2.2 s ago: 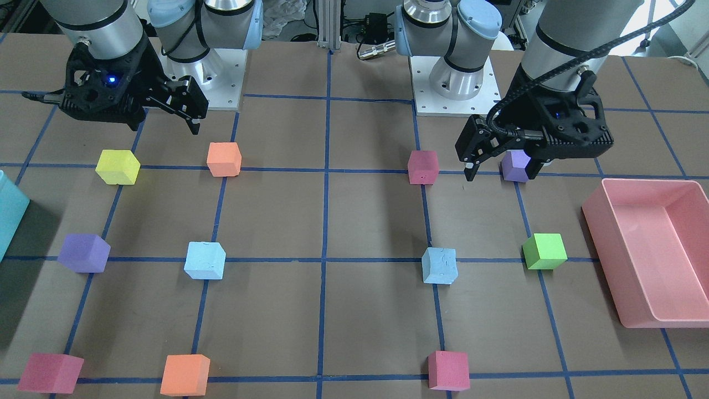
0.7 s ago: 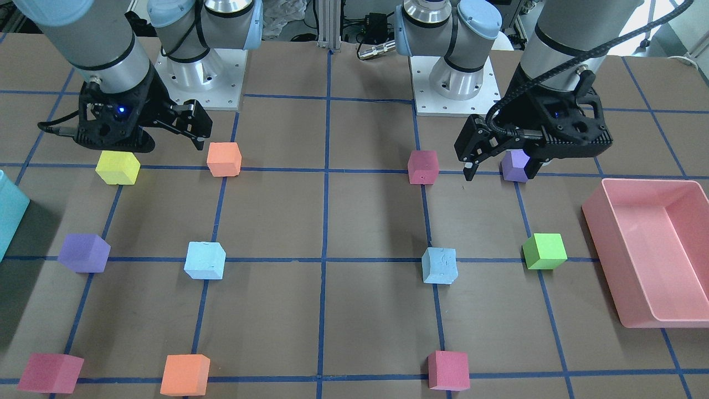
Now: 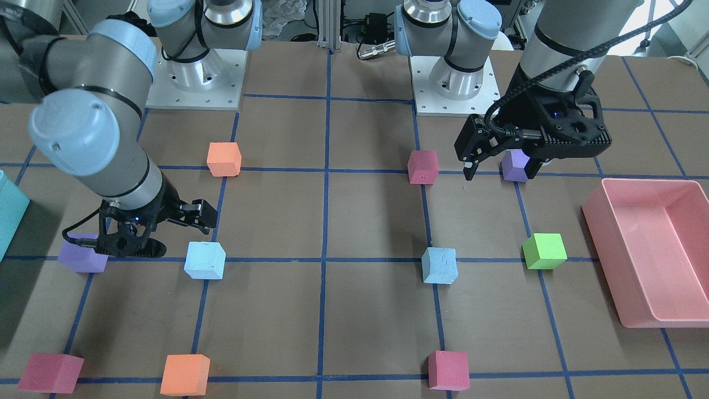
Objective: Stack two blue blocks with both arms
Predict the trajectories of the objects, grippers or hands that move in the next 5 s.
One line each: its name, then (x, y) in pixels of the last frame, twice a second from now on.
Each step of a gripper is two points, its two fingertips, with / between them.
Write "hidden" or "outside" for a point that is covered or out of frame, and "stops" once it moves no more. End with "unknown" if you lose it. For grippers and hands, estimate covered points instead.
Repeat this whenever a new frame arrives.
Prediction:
light blue block: (205, 260) (205, 260) (205, 260) (207, 260) (223, 255) (263, 239) (304, 223) (314, 222) (320, 225) stops
robot's left gripper: (525, 175)/(469, 176) (525, 175)/(469, 176) (525, 175)/(469, 176) (525, 175)/(469, 176) (525, 175)/(470, 176) (525, 175)/(470, 176) (525, 175)/(470, 176) (525, 175)/(470, 177) (524, 175)/(469, 176) (512, 185)/(460, 186) (491, 228)/(445, 229)
robot's right gripper: (206, 229)/(158, 226) (217, 258)/(172, 256) (227, 255)/(186, 253) (225, 263)/(188, 262) (219, 263)/(194, 262) (256, 239)/(230, 238) (315, 218)/(293, 217) (335, 220)/(314, 220) (336, 221)/(315, 221) (336, 223)/(315, 223) (345, 228)/(306, 228)

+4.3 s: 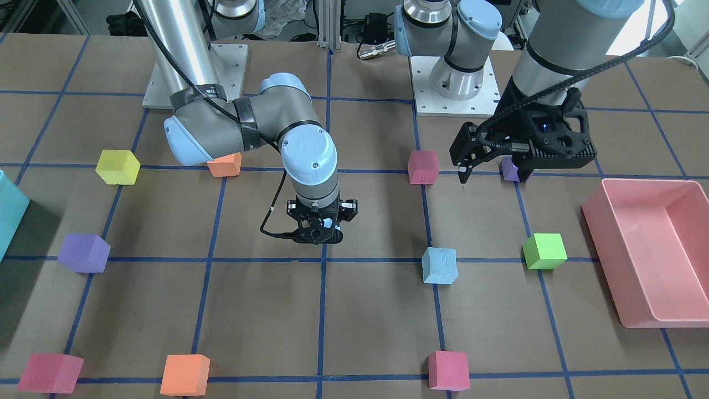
light blue block: (440, 266) (440, 266) (440, 266) (434, 264) (427, 263) (420, 261) (370, 233) (342, 219) (330, 215) (326, 214) (323, 213)
robot's left gripper: (518, 178)/(464, 179) (500, 212)/(452, 213) (477, 247)/(435, 247) (469, 258)/(429, 259) (462, 262)/(424, 262) (432, 257)/(411, 257) (372, 226)/(352, 226) (345, 211)/(325, 211) (337, 209)/(317, 210) (335, 209)/(311, 211) (346, 208)/(304, 210)
robot's right gripper: (336, 222)/(315, 222) (341, 227)/(311, 227) (332, 232)/(291, 231) (265, 212)/(217, 212) (230, 194)/(178, 192) (208, 178)/(155, 174) (201, 162)/(146, 158) (199, 151)/(143, 147) (201, 142)/(145, 140) stops

